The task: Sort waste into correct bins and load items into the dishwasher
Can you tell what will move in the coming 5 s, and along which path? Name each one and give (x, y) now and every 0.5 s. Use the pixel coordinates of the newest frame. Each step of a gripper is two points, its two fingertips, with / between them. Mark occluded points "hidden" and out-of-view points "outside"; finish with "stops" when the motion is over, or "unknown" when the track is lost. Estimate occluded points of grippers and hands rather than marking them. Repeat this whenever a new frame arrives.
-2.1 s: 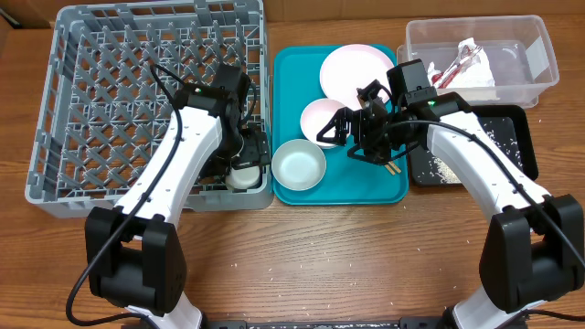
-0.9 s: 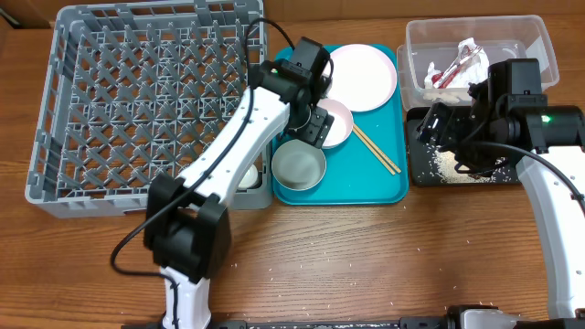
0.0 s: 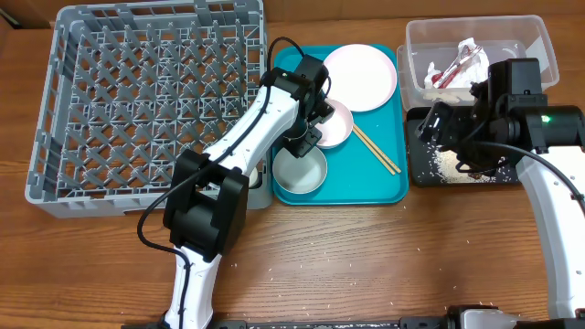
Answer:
grey-white bowl: (300, 168) (303, 175) (319, 171) (286, 119) (253, 68) (219, 16) (210, 24) (210, 24) (226, 28) (235, 36) (240, 44)
robot's left gripper: (290, 143)/(299, 151) (293, 150)/(300, 155) (297, 161)/(297, 161) (300, 132)/(300, 132) (216, 33)/(216, 33) (201, 9)/(201, 9) (200, 28)/(200, 28) (196, 30)/(196, 30) (215, 35)/(218, 36) (236, 38)/(253, 44) (280, 60)/(305, 72)

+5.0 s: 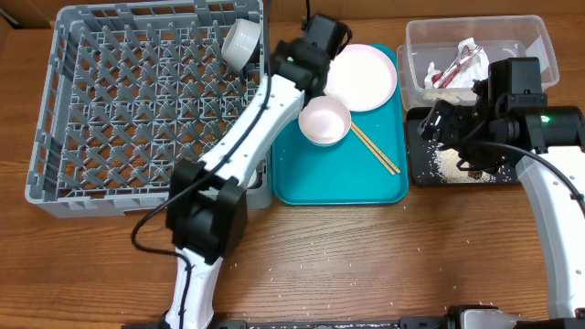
small pink bowl: (324, 121) (323, 120) (321, 120) (319, 120) (319, 123) (320, 126) (302, 82) (235, 61) (214, 79) (212, 86) (227, 93)
robot's left gripper: (280, 60)/(305, 72) (305, 97)/(328, 110) (302, 111)/(318, 121) (301, 102)/(321, 113) (294, 94)/(312, 106) (305, 118)/(305, 118) (286, 73)/(286, 73) (199, 39)/(199, 39) (197, 74)/(197, 74) (194, 82)/(194, 82) (211, 85)/(221, 90)

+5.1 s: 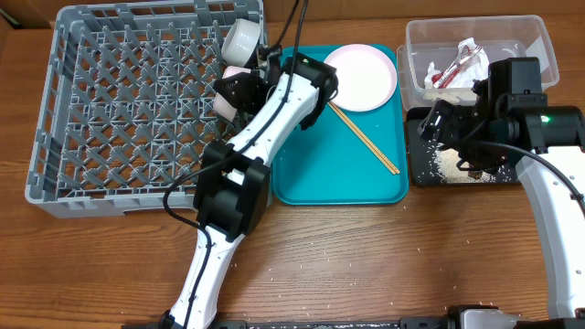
small pink bowl: (231, 94) (239, 106) stops
pink plate: (358, 78) (358, 78) (358, 78) (358, 78) (359, 79) (360, 82) (316, 79) (272, 76) (229, 73) (203, 60) (197, 55)
robot's left gripper: (215, 86)/(228, 93) (234, 86)/(259, 98) (283, 56)/(314, 64) (307, 84)/(333, 81) (314, 89)/(331, 87) (323, 88)/(323, 88) (322, 79)/(322, 79) (259, 25)/(259, 25) (192, 47)/(193, 47) (158, 39)/(158, 39) (144, 19)/(144, 19)

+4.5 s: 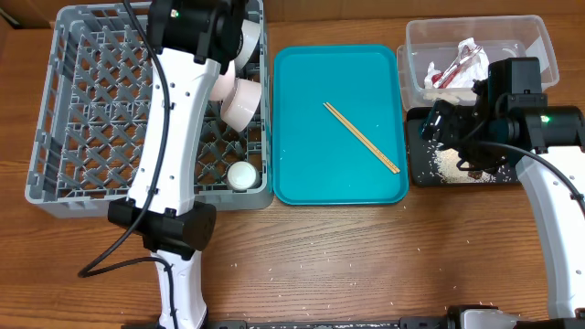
pink plate: (203, 60) (197, 55) (191, 50) (186, 46) (189, 50) stops
robot's left gripper: (158, 39)/(158, 39) (144, 19)/(144, 19) (153, 33)/(153, 33) (169, 39)/(170, 39) (169, 46)/(204, 52) (171, 15)/(222, 14) (278, 63)/(323, 65) (304, 91)/(346, 90) (303, 91)/(348, 88) (307, 89)/(349, 83) (331, 106)/(363, 101)

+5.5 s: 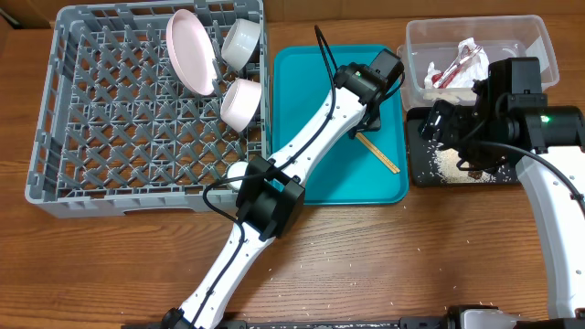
wooden chopstick: (360, 139) (358, 140) (356, 143) (353, 148) (351, 150) (347, 153) (324, 126) (234, 96) (209, 110) (205, 131) hidden
wooden chopstick: (363, 137) (361, 138) (360, 140) (359, 142) (358, 143) (371, 139) (391, 142) stops
robot's left gripper: (337, 125)/(362, 122) (332, 133)/(357, 131) (329, 134)/(352, 131) (326, 144)/(350, 139) (325, 148)/(350, 142) (343, 146)/(343, 146) (324, 127)/(324, 127) (221, 58)/(222, 58) (202, 99)/(202, 99) (180, 116)/(218, 118) (236, 65)/(272, 64)

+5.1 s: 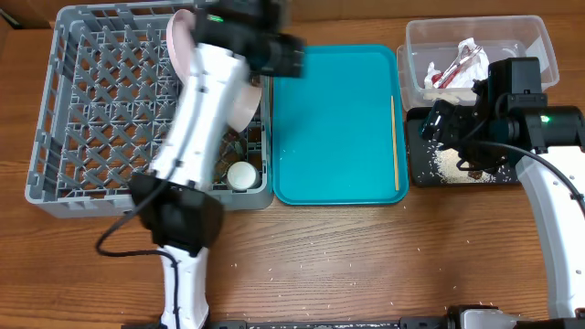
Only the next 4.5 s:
wooden chopstick: (395, 143) (395, 143) (395, 143) (395, 143) (393, 143) (394, 143) (394, 143) (384, 143) (353, 140) (278, 95)
robot's left gripper: (269, 64)/(305, 65) (350, 107)/(386, 109) (365, 127)/(399, 129) (362, 128)/(397, 131) (362, 129)/(396, 132) (362, 128)/(387, 131) (367, 124)/(396, 131) (372, 126)/(388, 130) (355, 128)/(355, 128) (287, 58)/(287, 58)

